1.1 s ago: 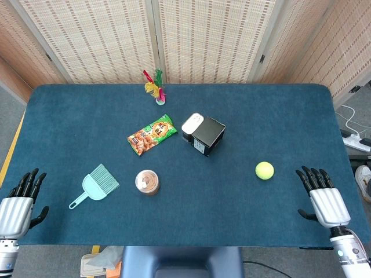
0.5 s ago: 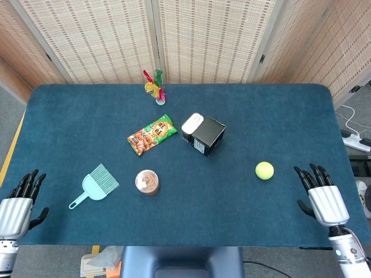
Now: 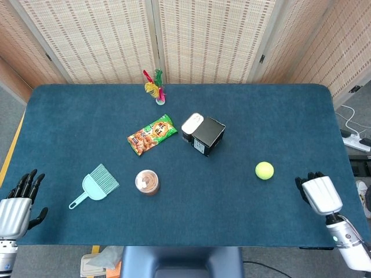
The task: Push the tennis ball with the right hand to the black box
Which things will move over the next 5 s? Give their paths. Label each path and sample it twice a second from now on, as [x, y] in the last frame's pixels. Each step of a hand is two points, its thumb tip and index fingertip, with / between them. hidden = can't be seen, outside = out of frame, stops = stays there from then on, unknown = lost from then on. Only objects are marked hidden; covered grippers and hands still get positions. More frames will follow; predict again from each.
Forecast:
yellow tennis ball: [264, 170] [264, 170] [264, 170] [262, 168] [257, 164] [249, 159] [238, 154] [230, 150] [225, 147] [215, 144] [208, 142]
left robot hand: [46, 209]/[44, 174] [45, 209]/[43, 174] [46, 208]/[43, 174] [44, 206]/[42, 172] [41, 205]/[38, 171] [38, 204]/[35, 170] [36, 203]/[32, 169] stops
right robot hand: [301, 190]/[296, 179] [291, 186]/[287, 181] [285, 185]/[280, 180] [275, 184]/[270, 178] [265, 180]/[260, 175] [256, 175]/[251, 170] [244, 170]/[239, 165] [234, 166]/[230, 161] [231, 163]/[227, 157] [226, 165]/[220, 159] [225, 169]/[214, 155]

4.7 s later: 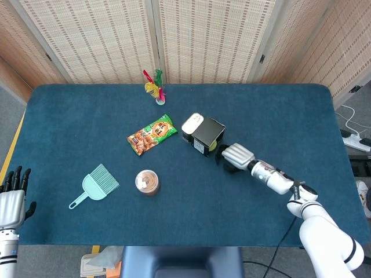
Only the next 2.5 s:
right robot hand: [225, 167]/[217, 160] [225, 171]/[213, 151] [225, 172]/[212, 148] [226, 173]/[212, 147] [234, 174]/[218, 148] [247, 175]/[230, 148]

